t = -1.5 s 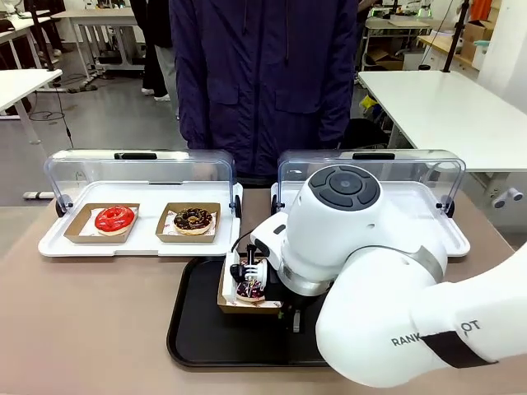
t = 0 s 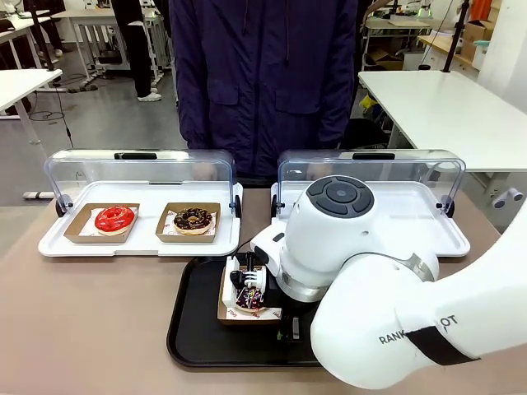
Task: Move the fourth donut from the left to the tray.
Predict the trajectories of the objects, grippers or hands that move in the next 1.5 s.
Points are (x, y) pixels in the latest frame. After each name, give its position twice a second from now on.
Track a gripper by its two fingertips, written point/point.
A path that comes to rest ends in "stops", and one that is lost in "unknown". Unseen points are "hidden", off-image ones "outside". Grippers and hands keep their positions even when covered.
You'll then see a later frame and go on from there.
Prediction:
robot's right gripper: (282, 301)/(282, 345) (287, 289)/(288, 337) (295, 287)/(298, 334) (294, 286)/(296, 334)

